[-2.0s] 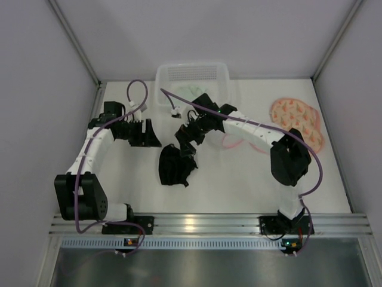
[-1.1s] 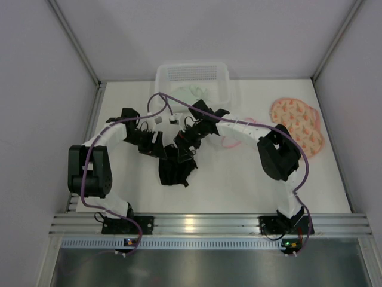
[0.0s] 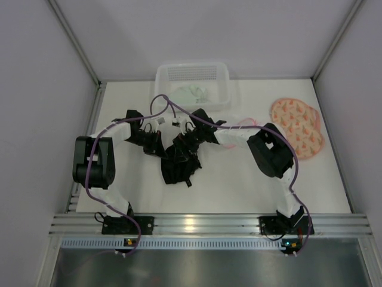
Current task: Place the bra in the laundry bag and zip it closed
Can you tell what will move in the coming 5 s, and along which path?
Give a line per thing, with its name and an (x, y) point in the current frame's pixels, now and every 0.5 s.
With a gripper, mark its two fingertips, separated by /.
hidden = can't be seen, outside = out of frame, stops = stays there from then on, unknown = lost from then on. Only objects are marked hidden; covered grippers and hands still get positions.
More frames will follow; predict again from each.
black bra: (179, 164) (180, 161) (195, 151) (244, 136) (274, 146) (264, 149) (248, 151) (232, 154) (219, 153) (219, 140) (213, 138)
white mesh laundry bag with pink trim: (247, 133) (247, 133) (247, 133) (247, 133) (245, 133) (240, 135) (238, 141) (237, 146) (233, 149) (224, 139) (215, 137)
robot's left gripper: (168, 157)/(168, 157) (170, 152)/(170, 152) (158, 112)/(168, 115) (198, 102)/(209, 111) (230, 121)/(238, 132) (220, 134)/(220, 134) (214, 137)/(214, 137) (213, 143)/(213, 143) (212, 149)/(212, 149) (212, 151)/(212, 151) (211, 154)/(211, 154)
robot's right gripper: (175, 162)/(182, 152) (179, 166)/(180, 165) (193, 147)/(193, 147) (250, 138)/(250, 138) (277, 147)/(277, 147) (263, 151)/(264, 151) (237, 156)/(237, 157) (227, 162)/(227, 162) (218, 152)/(218, 152) (212, 135)/(212, 136) (200, 132)/(200, 133)

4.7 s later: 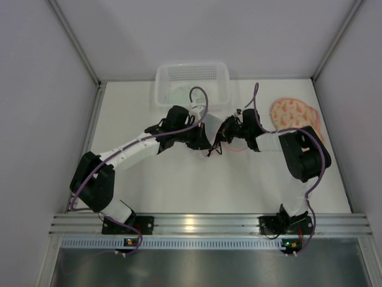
black bra: (218, 135) (210, 139) (199, 146) (190, 153) (192, 151) (198, 145) (199, 148) (195, 157) (191, 166) (189, 165) hidden
white mesh laundry bag with pink trim: (221, 135) (211, 138) (202, 141) (196, 141) (199, 138) (205, 131) (207, 134) (207, 145) (207, 155) (202, 149) (201, 149)
robot's left gripper: (212, 148)/(212, 148) (210, 156)/(210, 156) (199, 152)/(200, 152) (195, 156)/(196, 156) (191, 154)/(192, 154) (182, 149)/(183, 149) (179, 156)/(179, 156) (181, 152)/(181, 152) (168, 164)/(168, 164) (171, 136)/(178, 141) (215, 169)/(212, 181)
robot's right gripper: (207, 133)/(207, 133) (196, 141)/(196, 141) (194, 132)/(206, 135) (226, 119)/(239, 121) (218, 125)/(223, 127) (229, 119)/(229, 119) (242, 115)/(242, 115) (242, 116)/(242, 116) (244, 147)/(244, 147) (237, 133)/(237, 133) (236, 134)/(236, 134)

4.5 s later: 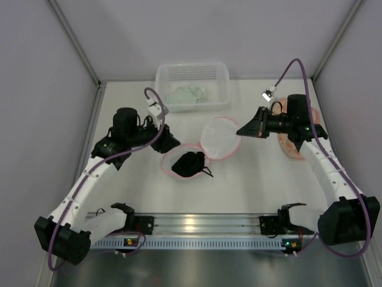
black bra: (189, 164) hidden hidden hidden (189, 165) (190, 168) (195, 169) (199, 167) stops
white mesh laundry bag with pink trim: (201, 149) (201, 149) (201, 149) (201, 149) (201, 150) (204, 153) (209, 153) (208, 152) (203, 156) (200, 159) (199, 160)
robot's left gripper: (174, 136)/(180, 143) (216, 170)/(213, 182) (213, 171)/(209, 183) (210, 174)/(209, 176) (202, 160)/(202, 160) (194, 166)/(194, 166) (197, 156)/(206, 165) (196, 130)/(208, 136) (195, 132)/(207, 129) (194, 140)/(206, 131) (200, 142)/(201, 141)
robot's right gripper: (237, 132)/(237, 132) (236, 134)/(236, 134) (236, 134)/(236, 134) (236, 135)/(236, 135) (237, 137)/(237, 137) (238, 139)/(238, 139) (245, 137)/(245, 137) (237, 134)/(237, 134) (219, 137)/(219, 137) (214, 141)/(214, 141) (207, 149)/(209, 144)

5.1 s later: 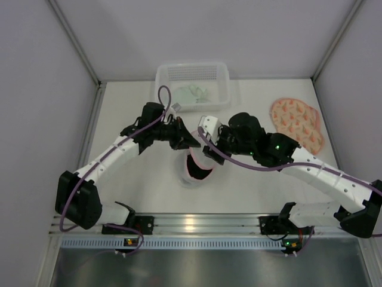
black bra: (199, 167) (193, 170) (195, 170) (196, 170) (196, 170) (196, 171) (196, 175) (200, 175) (203, 173) (206, 172) (207, 170)
white mesh laundry bag with pink trim: (199, 160) (195, 164) (196, 163) (196, 163) (196, 164) (197, 164) (198, 165) (201, 167) (204, 166) (208, 165) (210, 163)
robot's left gripper: (200, 145)/(200, 145) (195, 159)/(195, 159) (187, 157)/(187, 157) (186, 159)/(186, 159) (185, 159)/(185, 159) (186, 157)/(186, 157) (189, 156)/(189, 156) (183, 149)/(184, 148) (174, 147)/(180, 151) (180, 167)/(187, 168) (185, 154)/(190, 155)
robot's right gripper: (206, 153)/(211, 139) (217, 141)/(229, 129) (212, 151)/(220, 146) (206, 149)/(214, 146) (206, 152)/(208, 151) (206, 155)/(209, 153) (205, 156)/(207, 155) (208, 160)/(208, 160) (211, 159)/(213, 160) (223, 156)/(231, 160) (224, 160)/(224, 160)

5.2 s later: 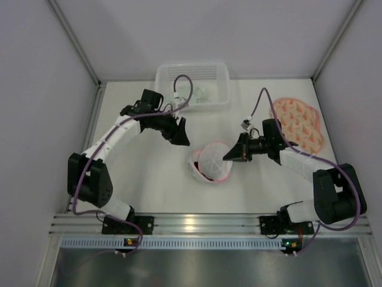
robot's left gripper: (184, 138)/(190, 144) (220, 167)/(217, 182) (233, 184)/(227, 195) (234, 175)/(228, 184) (229, 172)/(225, 180) (226, 170)/(222, 177) (221, 173)/(220, 174) (221, 176)/(221, 176) (222, 180)/(222, 180) (220, 190)/(220, 190) (227, 176)/(227, 176)
robot's right gripper: (223, 159)/(223, 159) (219, 163)/(219, 163) (217, 163)/(217, 163) (217, 163)/(217, 163) (217, 164)/(217, 164) (217, 164)/(217, 164) (217, 164)/(217, 164) (216, 161)/(216, 161) (216, 161)/(216, 161) (218, 160)/(218, 160) (219, 144)/(228, 146)

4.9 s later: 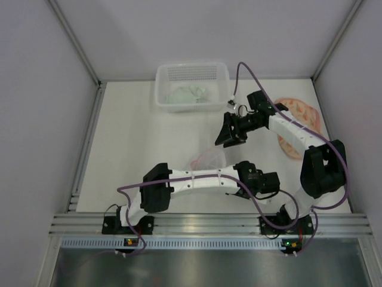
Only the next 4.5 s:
white mesh laundry bag with pink trim: (207, 166) (207, 164) (208, 163) (206, 160) (204, 156) stops
robot's left gripper: (227, 181)/(227, 181) (230, 167)/(230, 167) (231, 169)/(231, 169) (225, 181)/(225, 181) (226, 191)/(226, 191) (224, 165)/(225, 172) (180, 141)/(189, 147) (185, 143)/(193, 145) (188, 138)/(194, 138) (191, 145)/(194, 145)
robot's right gripper: (216, 144)/(223, 146) (227, 157)/(232, 159) (223, 164)/(223, 164) (219, 153)/(219, 153) (218, 146)/(220, 146) (220, 154)/(228, 156) (220, 154)/(221, 155) (220, 154)/(220, 154) (222, 157)/(222, 157) (218, 156)/(218, 156)

